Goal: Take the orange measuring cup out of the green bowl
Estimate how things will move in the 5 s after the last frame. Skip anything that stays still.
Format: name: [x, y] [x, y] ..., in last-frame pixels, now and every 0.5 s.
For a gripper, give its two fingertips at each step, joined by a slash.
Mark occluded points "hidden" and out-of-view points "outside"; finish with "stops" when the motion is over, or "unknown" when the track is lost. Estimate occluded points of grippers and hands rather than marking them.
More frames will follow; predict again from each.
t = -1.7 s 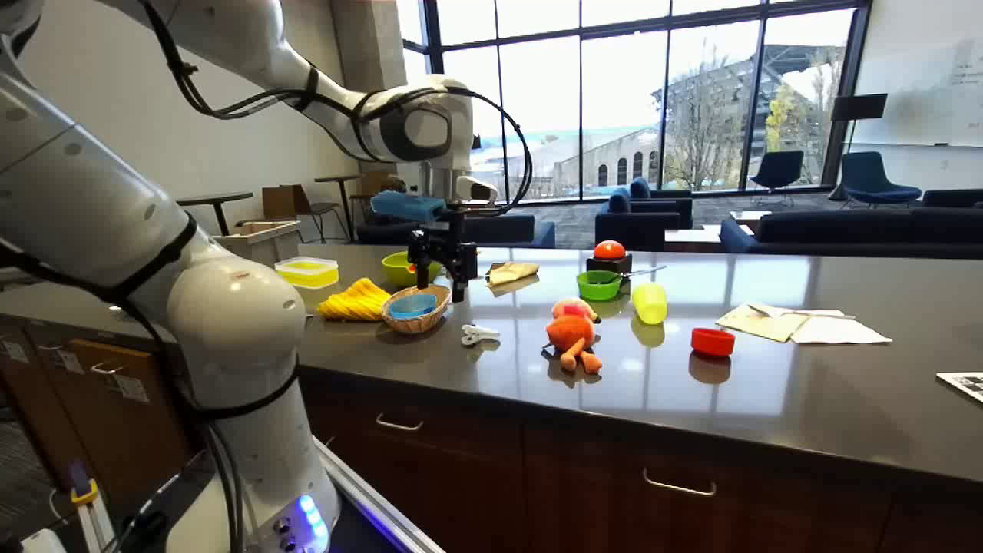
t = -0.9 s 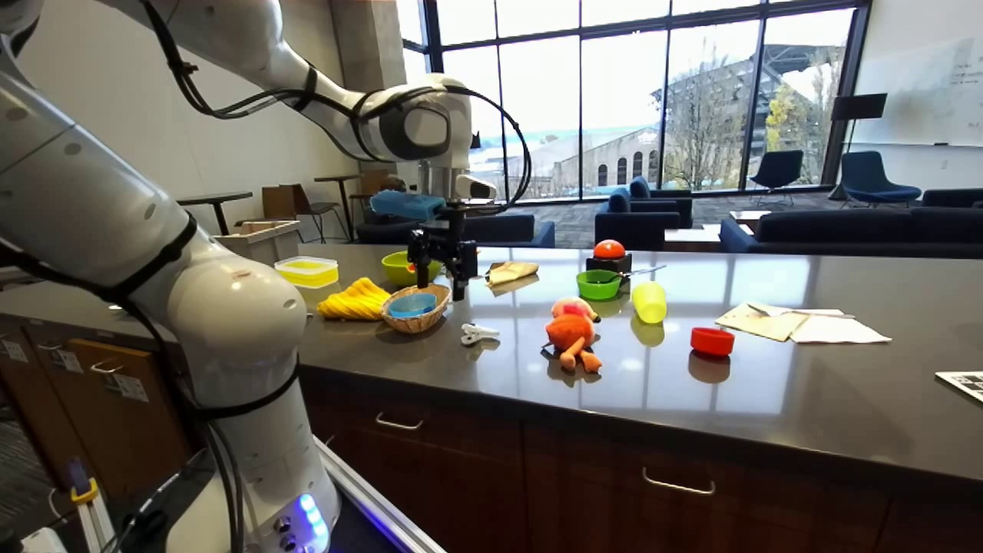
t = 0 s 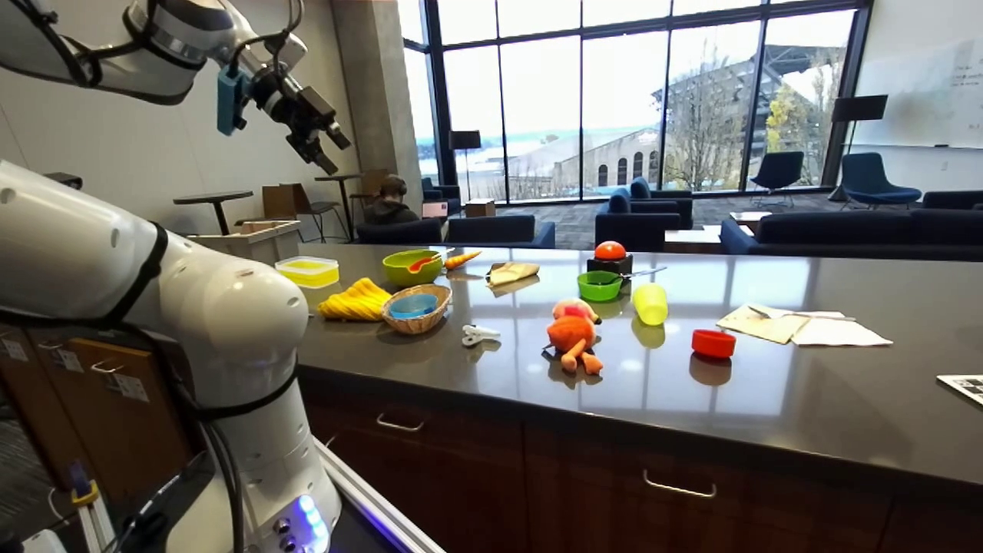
gripper: [351, 153]/[339, 176] [395, 114]/[388, 144] [451, 130]/[430, 149] [441, 120]/[422, 144] [425, 130]/[408, 164] [420, 116]/[407, 145] [468, 157]/[462, 173] [484, 194]/[489, 202] [510, 171]/[525, 174] [513, 164]/[531, 164] [528, 151]/[552, 146]

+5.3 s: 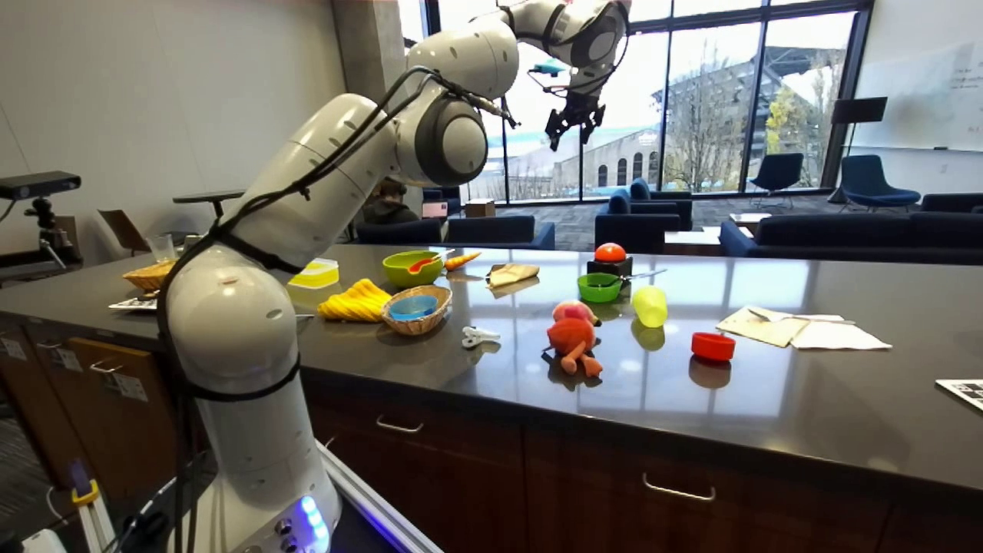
gripper: [553, 150]/[581, 142] [602, 154]/[638, 147] [598, 182]/[635, 185] [610, 213]/[646, 226] [607, 221]/[639, 241] [554, 172]/[582, 191] [520, 187]/[549, 201] [522, 196]/[553, 204] [492, 194]/[520, 208] [456, 192]/[481, 209] [449, 197]/[475, 212]

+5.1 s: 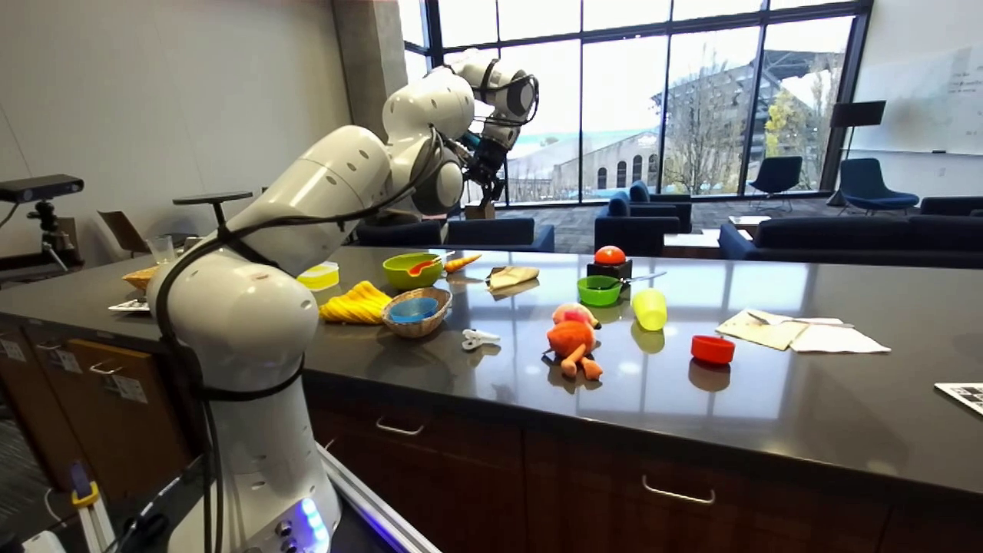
gripper: [453, 195]/[478, 209] [452, 189]/[476, 191] [417, 219]/[444, 220] [432, 221]/[457, 218] [430, 219]/[452, 222] [433, 217]/[451, 219] [423, 208]/[432, 213] [428, 204]/[426, 213] [448, 203]/[436, 215] [454, 214]/[435, 223] [452, 227]/[432, 235]

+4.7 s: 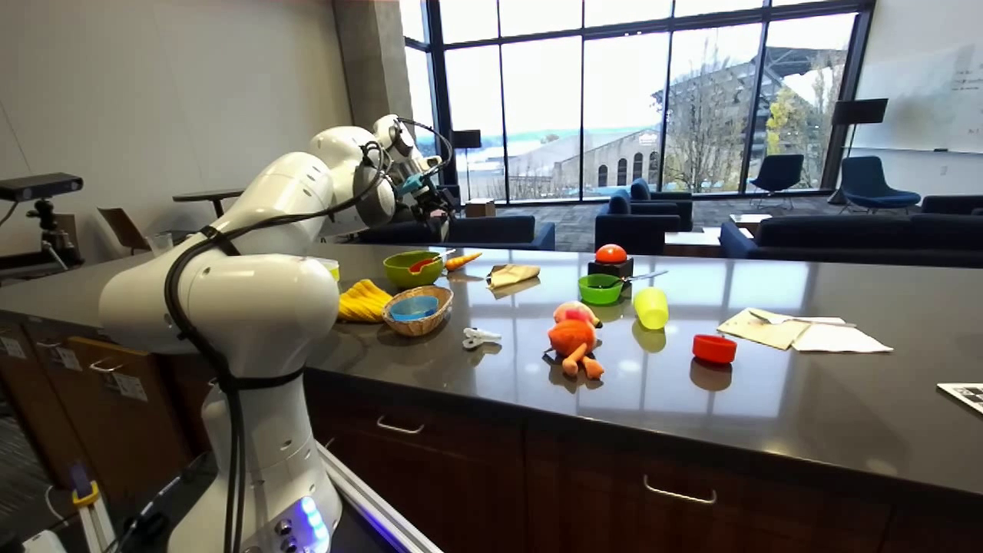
gripper: [455, 222]/[435, 230] [451, 224]/[430, 232] [450, 218]/[428, 227] [452, 236]/[428, 238] [451, 242]/[425, 242] [443, 245]/[416, 246] [449, 242]/[425, 244] [453, 237]/[433, 241] [455, 237]/[436, 242] [445, 239]/[422, 246] [446, 244]/[422, 253]

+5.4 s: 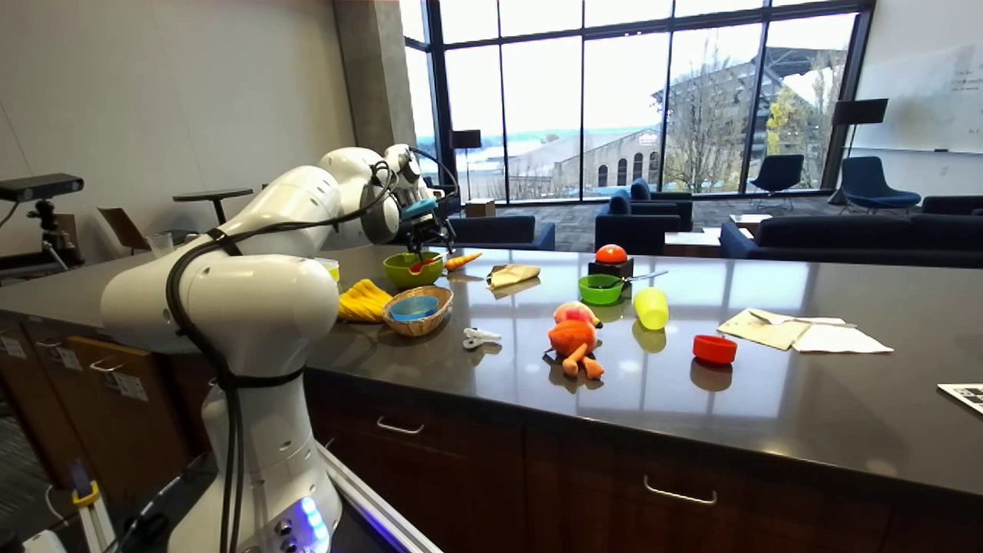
gripper: [450, 253]/[425, 262] [450, 262]/[425, 270] [444, 250]/[420, 261] [427, 245]/[402, 257] [434, 252]/[409, 263] [435, 259]/[409, 267] [435, 265]/[408, 272] [431, 273]/[412, 277] [424, 276]/[420, 277] [424, 268]/[418, 270] [426, 258]/[406, 264]

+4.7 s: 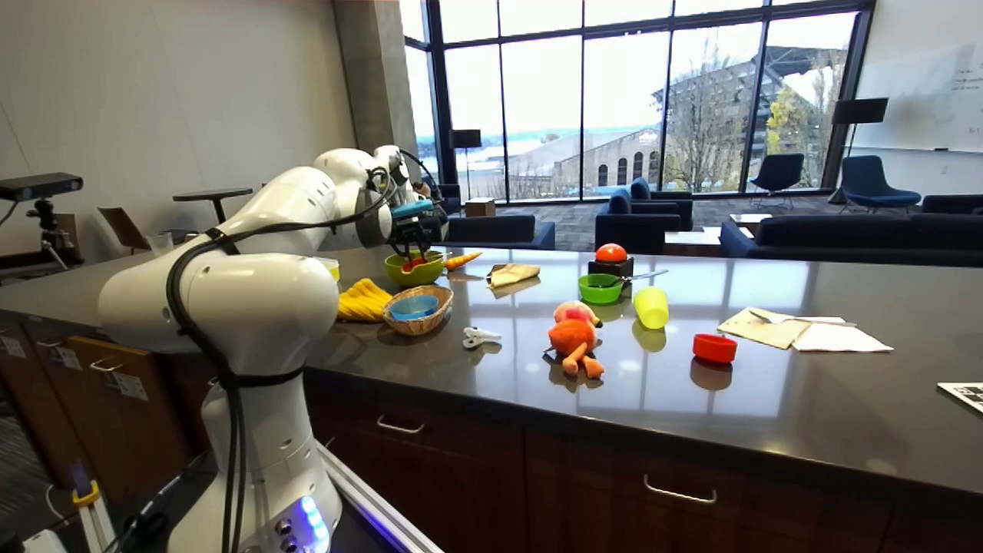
orange measuring cup: [413, 264] [413, 264] [413, 264] [414, 264] [419, 263] [422, 264] [420, 263] [418, 261] [411, 241] [450, 217] [492, 234]
gripper: [424, 264]/[414, 267] [427, 255]/[403, 262] [432, 251]/[406, 258] [438, 252]/[415, 258] [439, 260]/[418, 265] [439, 267]/[420, 273] [434, 271]/[426, 273] [431, 268]/[430, 269] [422, 241]/[421, 242] [459, 210]/[458, 211] [501, 234]/[500, 233]

